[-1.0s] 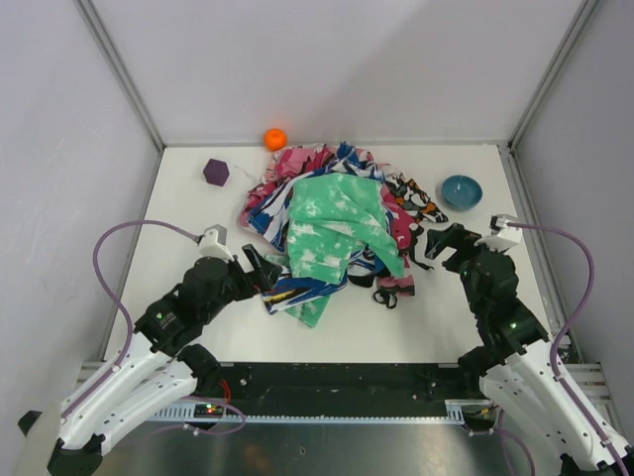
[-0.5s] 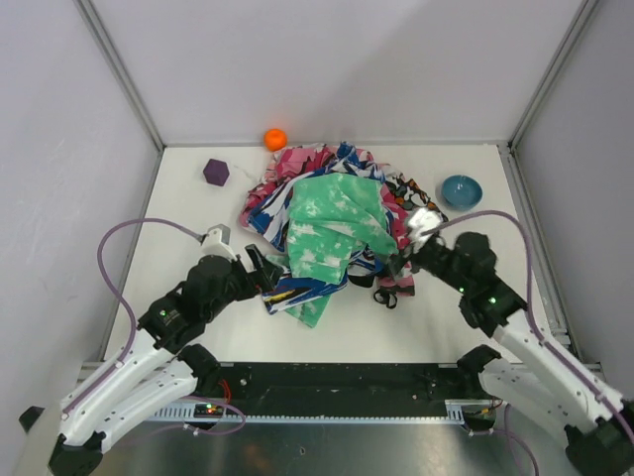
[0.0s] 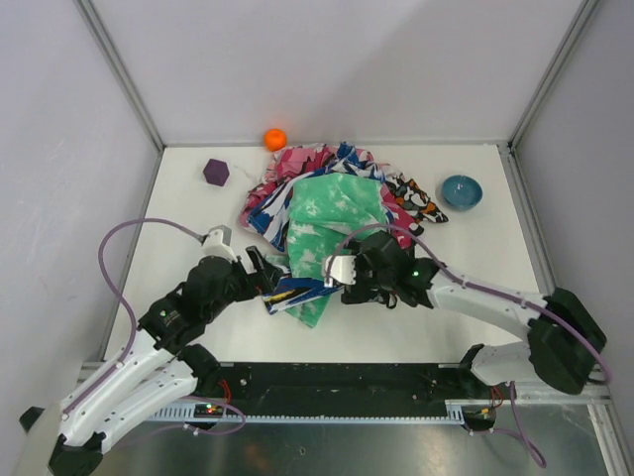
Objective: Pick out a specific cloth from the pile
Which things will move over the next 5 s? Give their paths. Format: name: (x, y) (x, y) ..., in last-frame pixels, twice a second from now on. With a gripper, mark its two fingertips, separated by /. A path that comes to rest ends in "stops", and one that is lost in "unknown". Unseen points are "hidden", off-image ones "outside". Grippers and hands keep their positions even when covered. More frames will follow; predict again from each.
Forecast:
green tie-dye cloth: (333, 230) (333, 223) (327, 216) (314, 215) (341, 206) (350, 203) (348, 206) (347, 208) (347, 208) (345, 201) (345, 210)
blue and white patterned cloth: (313, 226) (312, 221) (308, 214) (297, 208) (306, 195) (325, 186) (331, 186) (333, 186) (334, 187) (342, 185) (341, 187)
black cloth: hidden hidden hidden (332, 243) (344, 221) (341, 219) (329, 223) (323, 224) (321, 221) (283, 189) (226, 172)
pink patterned cloth: (335, 206) (333, 202) (329, 199) (326, 204) (323, 206) (317, 206) (314, 207) (314, 208) stops
orange and black camouflage cloth: (406, 199) (403, 190) (400, 189) (397, 201) (387, 212) (351, 223) (318, 232) (305, 235) (303, 234) (300, 230) (297, 227)
left gripper: (250, 247)/(281, 270) (248, 248)/(280, 271) (248, 248)/(278, 271) (257, 250)/(286, 276) (274, 242)/(302, 270) (329, 222)/(345, 255) (304, 204)/(317, 231) (288, 192)/(299, 217) (293, 196)/(298, 212) (265, 183)/(263, 194) (220, 167)/(215, 178)
right gripper: (341, 280)/(344, 298) (327, 272)/(330, 287) (323, 251)/(327, 258) (321, 229)/(325, 237) (368, 180)/(371, 188) (391, 177)/(394, 186) (392, 182)/(394, 191) (391, 183)/(393, 192) (391, 185)/(393, 194) (405, 194)/(419, 205) (434, 212)/(451, 226)

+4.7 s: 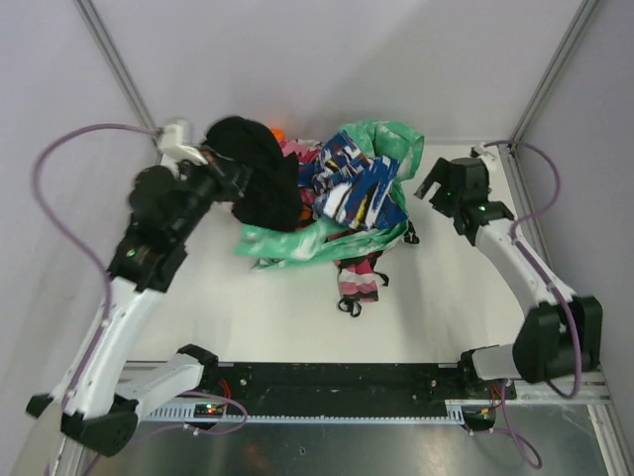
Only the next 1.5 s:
green tie-dye cloth: (342, 199) (347, 217) (349, 224) (349, 224)
blue and white patterned cloth: (347, 184) (338, 189) stops
black cloth: (259, 174) (207, 171) (182, 201) (178, 245)
left gripper: (245, 172)/(241, 183) (205, 164)/(200, 174) (182, 185)/(175, 193) (172, 218)/(163, 224)
right gripper: (417, 194)/(435, 207) (444, 222)/(461, 237) (454, 235)/(471, 251) (453, 239)/(470, 254)

